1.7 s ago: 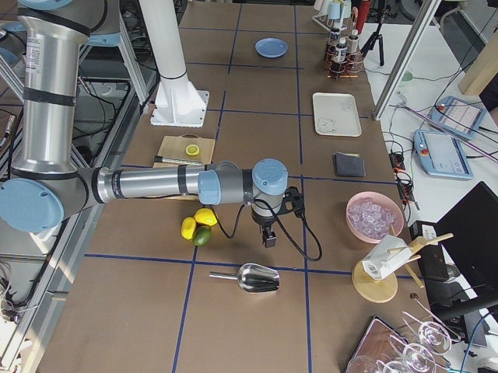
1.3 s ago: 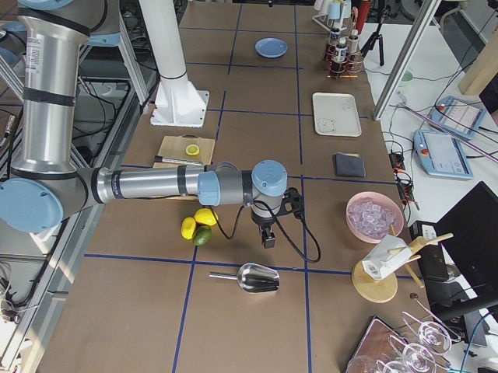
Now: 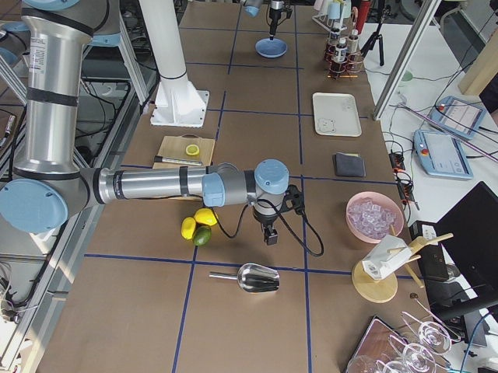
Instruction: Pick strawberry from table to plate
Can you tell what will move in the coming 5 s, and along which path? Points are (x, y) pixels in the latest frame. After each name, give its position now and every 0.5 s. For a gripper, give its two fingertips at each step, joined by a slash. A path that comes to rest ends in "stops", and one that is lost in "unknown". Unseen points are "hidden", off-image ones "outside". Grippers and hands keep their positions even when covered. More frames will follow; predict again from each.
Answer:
blue plate: (271, 47) (271, 47) (271, 47) (272, 53) (273, 59) (269, 80) (262, 102) (260, 109) stops
robot's left gripper: (272, 38)/(269, 42) (271, 40)/(269, 44) (270, 43)/(269, 45) (269, 45)/(269, 45) (271, 47)/(271, 47) (267, 70)/(267, 70) (259, 95)/(259, 95) (257, 101)/(257, 102) (256, 101)/(257, 102) (259, 96)/(259, 98) (259, 95)/(260, 97)
robot's right gripper: (259, 215)/(267, 239) (258, 216)/(267, 240) (258, 216)/(266, 240) (258, 214)/(266, 239) (258, 211)/(266, 235) (258, 208)/(266, 232) (258, 207)/(266, 231) (257, 205)/(266, 229) (256, 200)/(265, 224) (258, 187)/(261, 208) (257, 190)/(258, 209)

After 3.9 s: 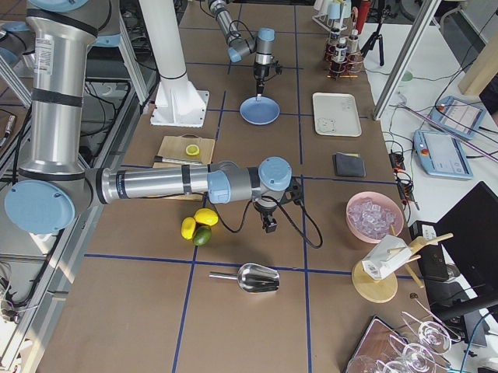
red strawberry: hidden hidden hidden (262, 207) (262, 207) (262, 207) (263, 189) (264, 166) (262, 135) (258, 104) (258, 107)
robot's left gripper: (256, 101)/(257, 102) (258, 97)/(258, 99) (259, 95)/(260, 97) (259, 94)/(260, 96) (259, 94)/(260, 96) (259, 94)/(260, 96) (259, 94)/(260, 96) (260, 93)/(260, 95) (259, 80)/(260, 81) (261, 64)/(262, 64) (261, 61)/(262, 61)
robot's right gripper: (257, 203)/(265, 226) (258, 189)/(263, 210) (257, 188)/(258, 207) (258, 196)/(258, 214) (259, 199)/(259, 213) (261, 201)/(262, 214) (262, 203)/(262, 212) (265, 175)/(264, 181) (264, 127)/(262, 132) (261, 102)/(259, 107) (259, 106)/(257, 110)

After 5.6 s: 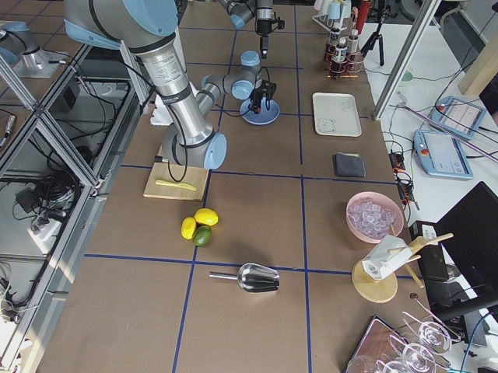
robot's left gripper: (261, 61)/(263, 61) (261, 61)/(263, 61) (261, 62)/(263, 62) (261, 62)/(262, 62) (263, 60)/(264, 61) (271, 45)/(270, 49) (278, 18)/(272, 24) outside/(273, 5) outside/(269, 3) stops
robot's right gripper: (258, 109)/(256, 114) (259, 110)/(257, 114) (260, 111)/(257, 115) (261, 104)/(255, 116) (259, 109)/(253, 123) (262, 144)/(261, 161) (270, 195)/(273, 217) (269, 237)/(274, 264) (274, 236)/(278, 263) (275, 231)/(280, 258) (275, 230)/(280, 256)

